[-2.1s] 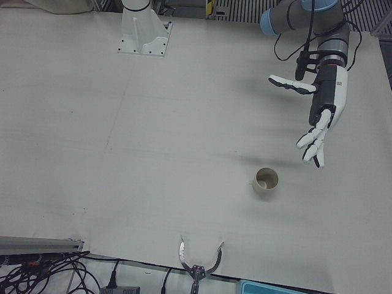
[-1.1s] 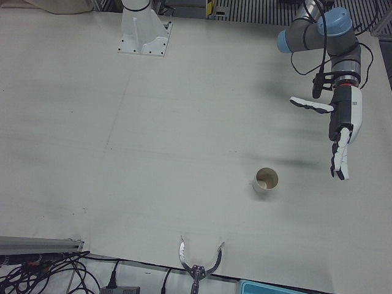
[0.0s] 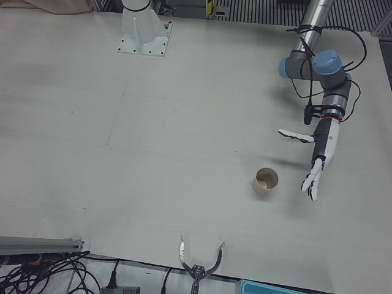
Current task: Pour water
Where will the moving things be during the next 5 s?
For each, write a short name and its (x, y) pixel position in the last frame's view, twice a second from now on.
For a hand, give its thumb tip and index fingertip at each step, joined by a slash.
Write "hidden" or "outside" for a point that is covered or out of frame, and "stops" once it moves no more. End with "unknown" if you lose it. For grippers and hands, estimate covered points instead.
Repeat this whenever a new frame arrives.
right robot hand: (279, 131)/(303, 190) (275, 139)/(296, 197) (271, 147)/(289, 204) (266, 153)/(282, 209) (262, 154)/(275, 209) (259, 157)/(268, 207) (255, 161)/(261, 204) (253, 165)/(257, 200) (255, 171)/(258, 192) (255, 172)/(258, 189) (255, 172)/(258, 189)

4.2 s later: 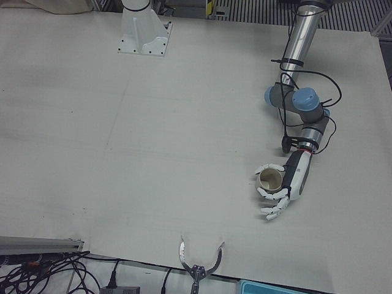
beige cup: (269, 180) (269, 179) (270, 179) (271, 178) (279, 176) (288, 174) (293, 170) (297, 166) (305, 161) (306, 154) (307, 149)
right robot hand: (255, 173)/(258, 189) (255, 172)/(258, 189) (255, 171)/(258, 188) (256, 171)/(258, 188) (263, 167)/(266, 186) (270, 164)/(274, 185) (274, 160)/(279, 180) (279, 156)/(284, 176) (286, 151)/(292, 171) (288, 145)/(293, 164) (288, 140)/(294, 158)

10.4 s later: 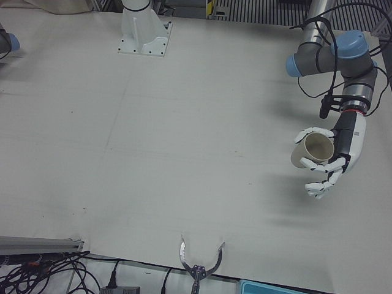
beige cup: (313, 150) (312, 150) (311, 149) (285, 145) (249, 140) (201, 136) (148, 122) (90, 100) (82, 95) (75, 91) (67, 86)
right robot hand: (295, 142)/(301, 160) (294, 142)/(300, 159) (293, 141)/(299, 159) (268, 137)/(270, 155) (234, 131)/(230, 150) (194, 124)/(183, 148) (146, 109)/(131, 133) (92, 90)/(74, 108) (85, 86)/(66, 103) (79, 82)/(58, 98) (72, 78)/(50, 94)

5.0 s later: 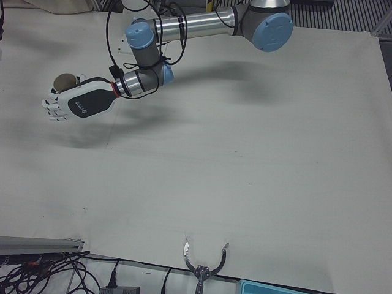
beige cup: (67, 86) (64, 84) (61, 82) (58, 80) (55, 79) (55, 81) (56, 85) (56, 89) (109, 131) (182, 161) (263, 182)
right robot hand: (72, 78)/(50, 94) (69, 76)/(46, 92) (66, 74)/(43, 90) (63, 73)/(39, 88) (61, 71)/(37, 87) (61, 73)/(36, 89) (61, 77)/(36, 94) (61, 80)/(36, 98) (109, 120)/(91, 139) (176, 150)/(166, 169) (250, 173)/(248, 191)

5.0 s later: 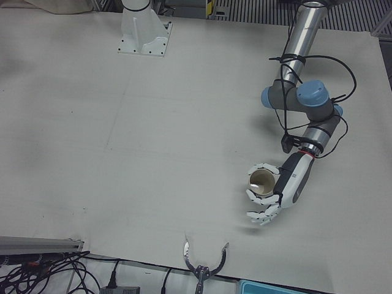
beige cup: (262, 183) (279, 177) (296, 172) (294, 170) (290, 170) (292, 173) (287, 175) (270, 176) stops
right robot hand: (249, 173)/(247, 191) (265, 170)/(265, 186) (282, 166)/(283, 181) (281, 164)/(283, 179) (278, 164)/(279, 181) (280, 166)/(283, 190) (284, 167)/(289, 193) (291, 165)/(300, 184) (287, 157)/(304, 193) (286, 148)/(307, 194) (287, 139)/(307, 182)

